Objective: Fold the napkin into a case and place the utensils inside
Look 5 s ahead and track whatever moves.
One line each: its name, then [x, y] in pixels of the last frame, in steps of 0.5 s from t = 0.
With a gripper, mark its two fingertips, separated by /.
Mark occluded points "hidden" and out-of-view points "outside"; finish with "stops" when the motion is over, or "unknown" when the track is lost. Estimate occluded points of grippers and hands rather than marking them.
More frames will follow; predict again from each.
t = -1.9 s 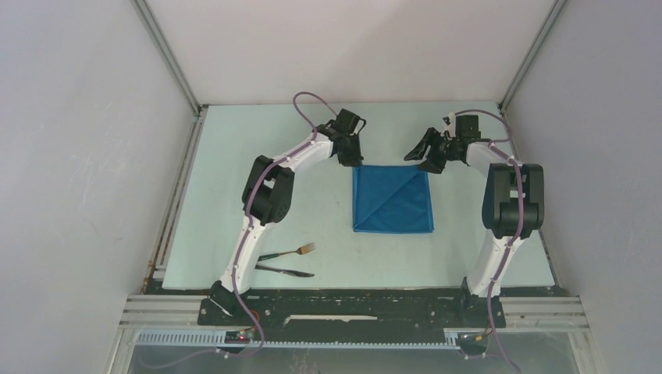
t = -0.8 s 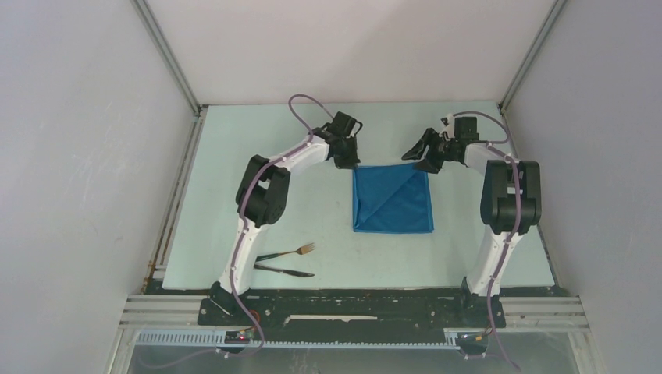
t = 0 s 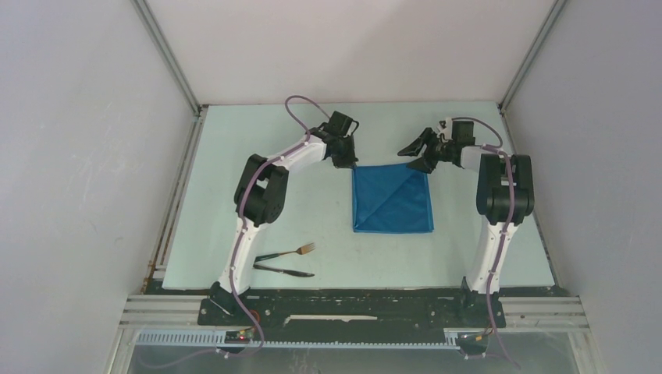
robot's left gripper: [355, 167]/[355, 167] [341, 166]/[353, 163] [345, 204]/[359, 202] [350, 213]/[359, 211] [345, 217]/[358, 215] [370, 204]/[373, 203] [369, 221]/[370, 221] [369, 223]/[371, 222] [358, 207]/[370, 204] [279, 200]/[297, 196] [277, 214]/[295, 210]
robot's right gripper: [400, 153]/[407, 164] [400, 155]/[407, 166] [400, 154]/[407, 166] [400, 152]/[408, 163] [398, 151]/[407, 162] [375, 173]/[384, 186] [384, 169]/[391, 182] [404, 154]/[408, 169] [396, 152]/[415, 162] [358, 221]/[371, 219] [351, 219]/[358, 218]

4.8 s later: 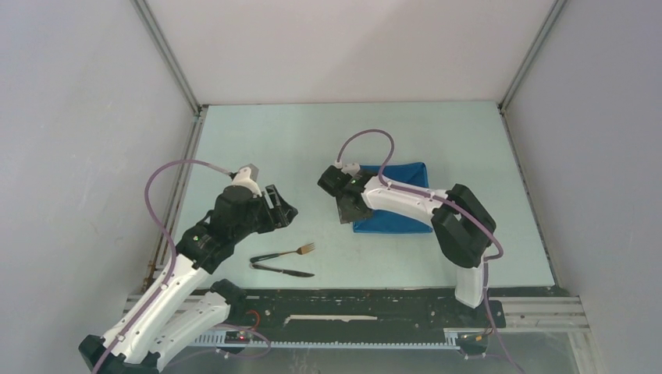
robot's left gripper: [277, 214]/[295, 210] [276, 214]/[295, 209] [276, 214]/[294, 209] [274, 213]/[293, 207] [303, 215]/[316, 203] [315, 206]/[326, 193] [311, 205]/[323, 193] [309, 208]/[321, 196] [304, 208]/[316, 195] [315, 210]/[325, 194] [346, 194]/[358, 178]

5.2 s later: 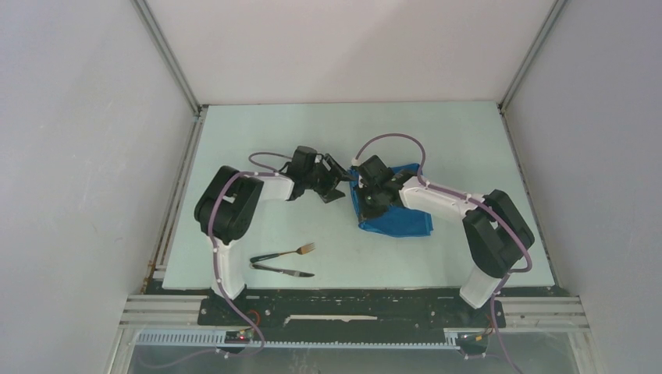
blue cloth napkin: [392, 202] [392, 202] [392, 202] [385, 199] [310, 199] [301, 190] [316, 187] [332, 182] stops
robot's left gripper: [345, 194]/[355, 179] [351, 183]/[356, 176] [355, 177]/[355, 176] [347, 176]/[347, 176] [277, 157]/[277, 157] [304, 138]/[304, 138] [357, 147]/[360, 145] [327, 147]/[348, 142] [354, 208]/[368, 210] [358, 202]/[365, 204] [360, 208]/[364, 209]
robot's right gripper: [361, 219]/[361, 219] [361, 219]/[361, 219] [361, 219]/[361, 219] [359, 218]/[359, 218] [292, 212]/[292, 212] [311, 192]/[311, 192] [357, 204]/[358, 205] [384, 199]/[395, 205] [374, 171]/[378, 176] [374, 178]/[376, 181] [372, 201]/[374, 203]

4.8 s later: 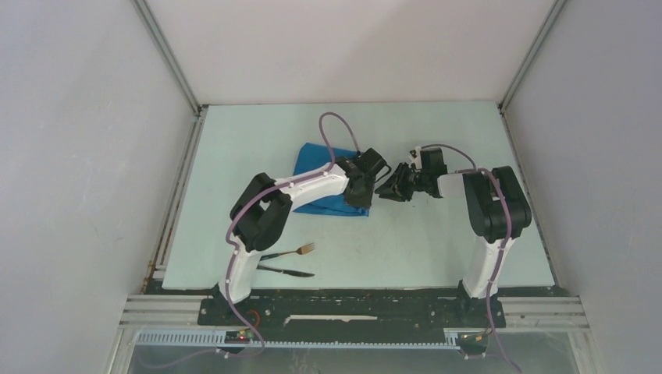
robot's left gripper: [357, 206]/[365, 208] [360, 209]/[364, 209] [361, 211]/[361, 211] [363, 212]/[363, 212] [369, 209]/[369, 209] [365, 210]/[371, 212] [299, 196]/[320, 192] [287, 206]/[303, 198] [289, 213]/[299, 208] [293, 160]/[305, 151] [301, 156]/[308, 151]
robot's right gripper: [376, 191]/[379, 194] [367, 209]/[370, 211] [367, 209]/[368, 210] [367, 210]/[367, 210] [367, 210]/[367, 210] [370, 212]/[371, 212] [367, 208]/[375, 215] [363, 211]/[367, 214] [370, 212]/[371, 214] [377, 168]/[387, 177] [375, 158]/[380, 164]

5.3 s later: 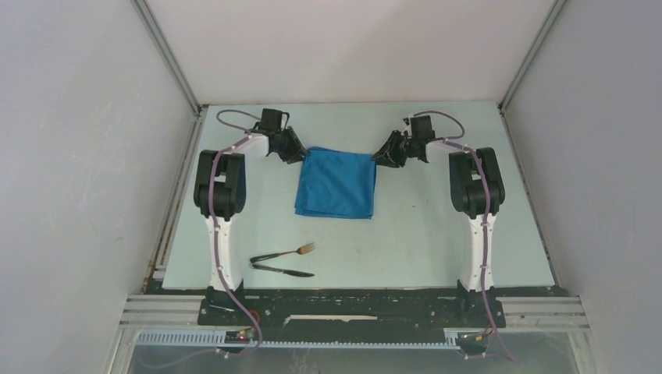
blue cloth napkin: [337, 184] [336, 182] [337, 182] [339, 182] [351, 185] [362, 187] [367, 188] stops
robot's left gripper: [303, 159]/[308, 155] [305, 156]/[308, 154] [289, 182]/[302, 172] [295, 203]/[306, 195] [292, 194]/[304, 186] [307, 192]/[320, 183] [337, 160]/[342, 156] [336, 166]/[342, 161] [301, 185]/[310, 180] [289, 201]/[298, 195] [287, 201]/[296, 195]
robot's right gripper: [372, 159]/[376, 162] [376, 160]/[376, 160] [373, 188]/[385, 195] [365, 210]/[372, 214] [379, 214]/[379, 214] [407, 213]/[410, 215] [394, 186]/[404, 191] [398, 205]/[407, 210] [349, 212]/[363, 207] [331, 214]/[342, 207] [332, 224]/[344, 216]

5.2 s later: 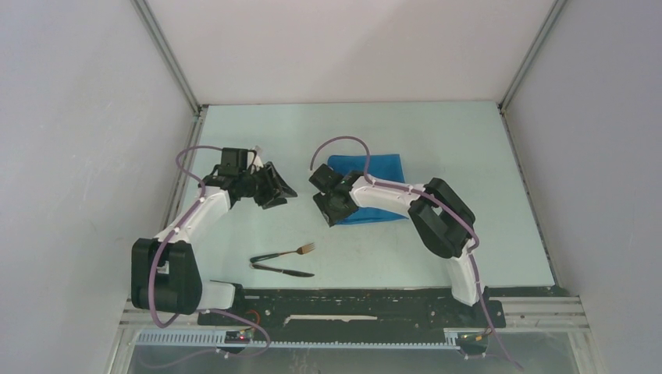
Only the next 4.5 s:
robot's left gripper: [287, 201]/[295, 194] [286, 200]/[295, 194] [283, 204]/[291, 197] [283, 203]/[290, 196] [282, 203]/[290, 196] [283, 204]/[290, 198] [326, 225]/[333, 220] [333, 212]/[337, 209] [333, 213]/[335, 211] [335, 215]/[335, 215]
robot's right gripper: [333, 223]/[346, 215] [330, 223]/[344, 215] [328, 215]/[340, 209] [331, 222]/[344, 216] [334, 220]/[338, 218] [333, 223]/[346, 218] [380, 195]/[393, 197] [410, 189]/[422, 195] [408, 193]/[419, 198] [407, 196]/[418, 201]

